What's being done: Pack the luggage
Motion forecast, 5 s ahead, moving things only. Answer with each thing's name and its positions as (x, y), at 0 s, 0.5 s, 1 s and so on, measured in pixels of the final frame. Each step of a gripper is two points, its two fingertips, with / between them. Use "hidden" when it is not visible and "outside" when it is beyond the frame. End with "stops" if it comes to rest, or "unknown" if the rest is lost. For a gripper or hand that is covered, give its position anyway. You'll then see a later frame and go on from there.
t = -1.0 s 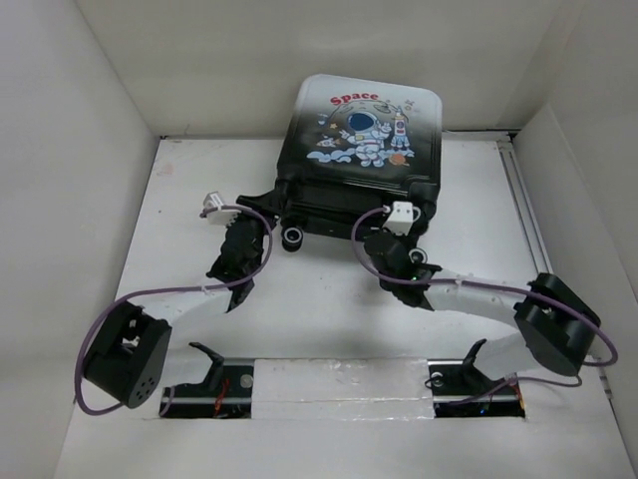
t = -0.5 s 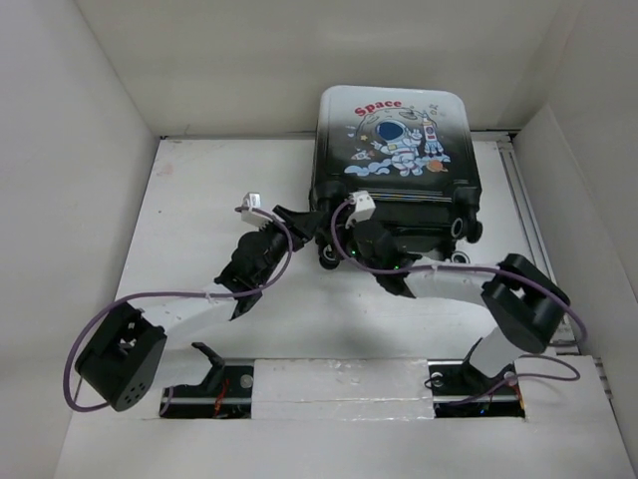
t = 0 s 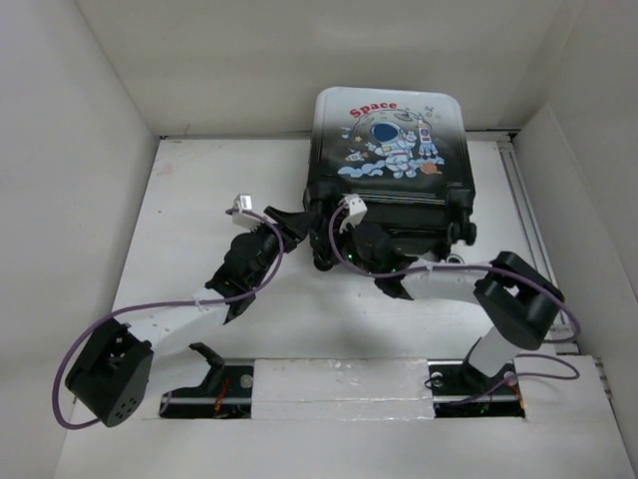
robot's left gripper: (304, 219)/(314, 212) (333, 233)/(343, 229) (307, 224)/(317, 222) (331, 266)/(345, 267) (339, 247)/(353, 247) (341, 244)/(345, 244) (335, 245)/(339, 245) (327, 243)/(331, 243) stops
robot's right gripper: (310, 243)/(316, 241) (331, 261)/(346, 255) (360, 254)/(378, 249) (365, 249)/(383, 243) (366, 250)/(383, 243) (365, 255)/(382, 249) (400, 227)/(431, 228) (412, 227)/(443, 232) (326, 245)/(353, 238) (318, 236)/(339, 234) (325, 237)/(343, 237)

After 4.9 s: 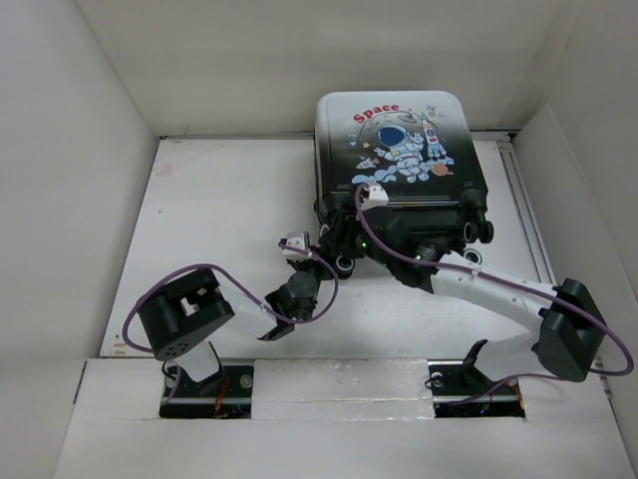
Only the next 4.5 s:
robot's left gripper: (326, 244)/(329, 243) (317, 235)/(320, 235) (291, 214)/(294, 213) (310, 250)/(321, 251) (329, 247)/(342, 250) (324, 232)/(339, 238) (338, 232)/(341, 234) (334, 225)/(337, 226) (331, 221)/(334, 222) (278, 218)/(310, 209)
robot's right gripper: (323, 237)/(341, 236) (346, 248)/(362, 247) (353, 256)/(369, 253) (353, 255)/(369, 252) (353, 255)/(369, 252) (351, 255)/(367, 252) (351, 251)/(367, 248) (354, 252)/(370, 249) (356, 257)/(372, 253) (347, 259)/(363, 254)

